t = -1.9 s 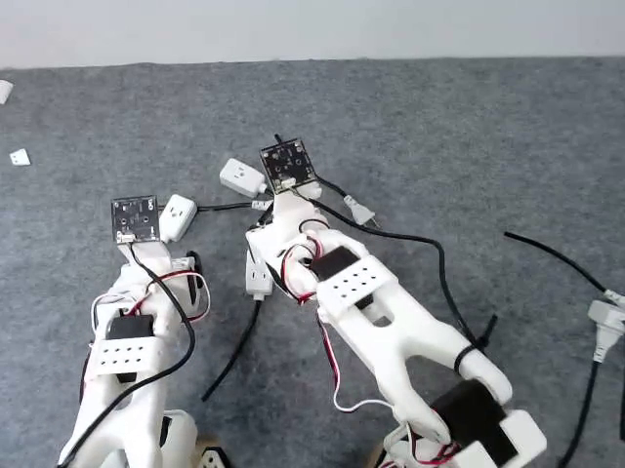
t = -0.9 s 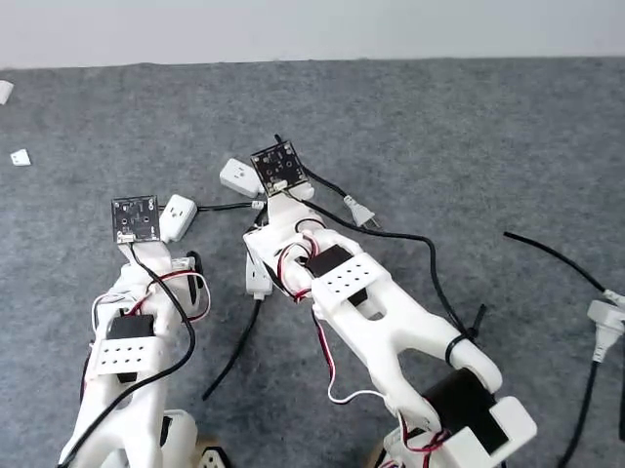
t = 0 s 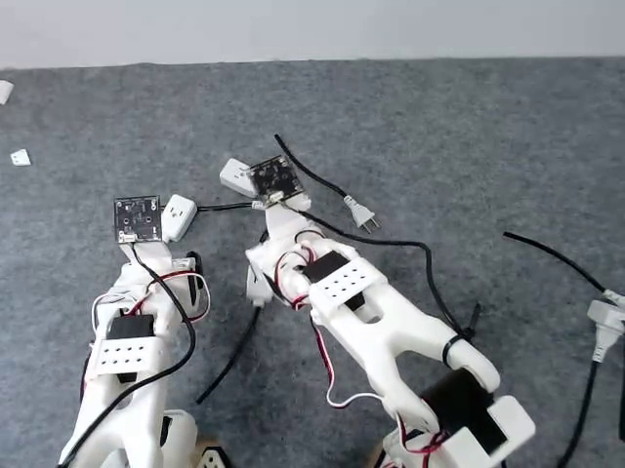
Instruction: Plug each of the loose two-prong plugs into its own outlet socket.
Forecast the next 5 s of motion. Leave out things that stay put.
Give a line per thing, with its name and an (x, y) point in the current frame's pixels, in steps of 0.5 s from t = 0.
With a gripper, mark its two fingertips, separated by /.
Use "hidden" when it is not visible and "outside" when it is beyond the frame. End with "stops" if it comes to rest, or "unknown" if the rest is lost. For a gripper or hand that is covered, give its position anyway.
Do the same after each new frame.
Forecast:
white outlet socket with plug inserted: (259, 280) (259, 290) (259, 290) (259, 290) (256, 287) (274, 268) (414, 246) (566, 288) (557, 300) (554, 305) (554, 305)
left gripper: (157, 258)/(192, 253) (157, 258)/(192, 253) (157, 258)/(192, 253) (127, 257)/(152, 243) (115, 256)/(139, 240) (115, 256)/(139, 240) (120, 249)/(144, 230) (130, 246)/(155, 230) (143, 243)/(192, 227) (145, 246)/(206, 232) (148, 233)/(199, 225)
right gripper: (271, 255)/(252, 263) (270, 265)/(250, 273) (267, 269)/(245, 276) (265, 273)/(242, 280) (256, 270)/(233, 278) (282, 250)/(261, 257) (430, 222)/(407, 226) (584, 273)/(564, 263) (572, 290)/(553, 280) (581, 285)/(554, 273) (533, 292)/(499, 284)

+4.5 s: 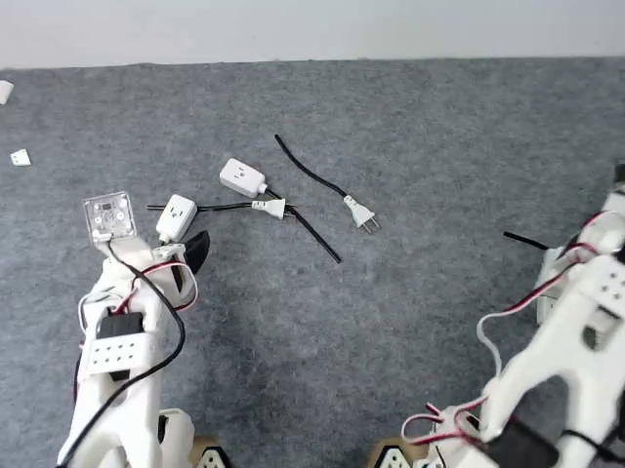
white outlet socket with black cord: (176, 218) (176, 218) (172, 218) (166, 216) (157, 215) (151, 214) stops
left gripper: (145, 246)/(206, 232) (148, 233)/(199, 225) (149, 223)/(190, 220) (148, 227)/(188, 229) (139, 238)/(178, 240) (123, 266)/(161, 271) (108, 292)/(157, 307) (106, 295)/(146, 310) (106, 292)/(134, 304) (107, 290)/(139, 302) (110, 288)/(161, 303)
right gripper: (581, 285)/(554, 273) (533, 292)/(499, 284) (504, 296)/(466, 291) stops

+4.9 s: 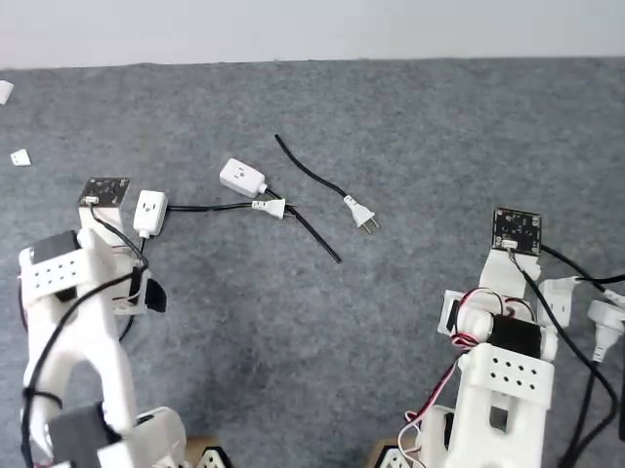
white outlet socket with black cord: (150, 214) (149, 215) (148, 216) (147, 224) (147, 258) (147, 279) stops
left gripper: (110, 290)/(163, 304) (110, 284)/(153, 298) (110, 278)/(144, 292) (110, 273)/(135, 288) (107, 275)/(132, 287) (108, 287)/(134, 298) (114, 313)/(144, 326) (120, 340)/(154, 354) (123, 346)/(151, 358) (126, 346)/(145, 355) (123, 349)/(140, 358)

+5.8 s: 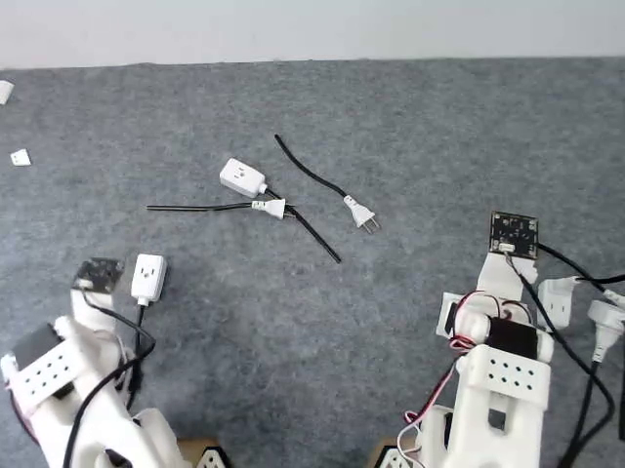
white outlet socket with black cord: (148, 279) (147, 278) (145, 278) (150, 267) (157, 253) (137, 269) (110, 291) (83, 314) stops
left gripper: (109, 361)/(136, 378) (113, 367)/(141, 387) (116, 372)/(146, 395) (118, 357)/(142, 376) (118, 336)/(136, 350) (109, 331)/(129, 343) (97, 330)/(121, 340) (86, 329)/(113, 336) (76, 322)/(108, 317) (69, 320)/(107, 307) (69, 324)/(111, 312)

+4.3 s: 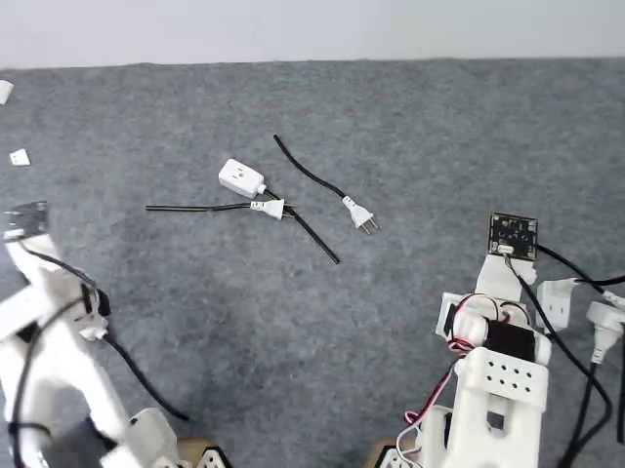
white outlet socket with black cord: (83, 314) (83, 314) (86, 312) (116, 290) (184, 250) (229, 283) (247, 308) stops
left gripper: (69, 318)/(106, 305) (69, 322)/(110, 310) (72, 322)/(113, 312) (100, 295)/(137, 288) (167, 250)/(202, 242) (214, 277)/(249, 279) (230, 307)/(273, 313) (211, 308)/(259, 312) (175, 306)/(226, 303) (139, 303)/(192, 293) (136, 303)/(190, 293)
right gripper: (500, 300)/(464, 295) (500, 300)/(464, 295) (500, 300)/(464, 295) (500, 300)/(464, 295) (500, 300)/(464, 295) (500, 300)/(464, 295) (500, 300)/(464, 295) (489, 289)/(454, 287) (469, 267)/(436, 271) (449, 245)/(418, 255) (405, 198)/(379, 216)

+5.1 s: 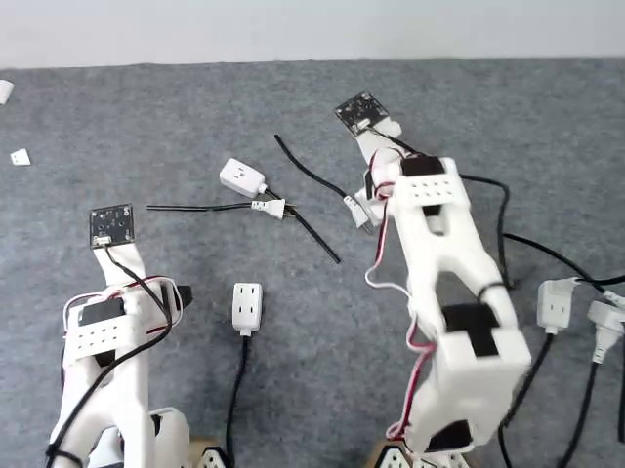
white two-prong plug with black cord: (359, 213) (359, 213) (359, 211) (359, 210) (359, 210) (362, 212) (367, 211) (368, 212) (372, 212) (378, 211) (360, 220)
right gripper: (396, 191)/(371, 210) (368, 195)/(344, 214) (366, 195)/(343, 213) (364, 195)/(343, 212) (363, 196)/(344, 212) (366, 199)/(350, 213) (370, 199)/(355, 213) (373, 200)/(358, 213) (379, 200)/(363, 212) (386, 200)/(369, 212) (369, 211)/(353, 222)

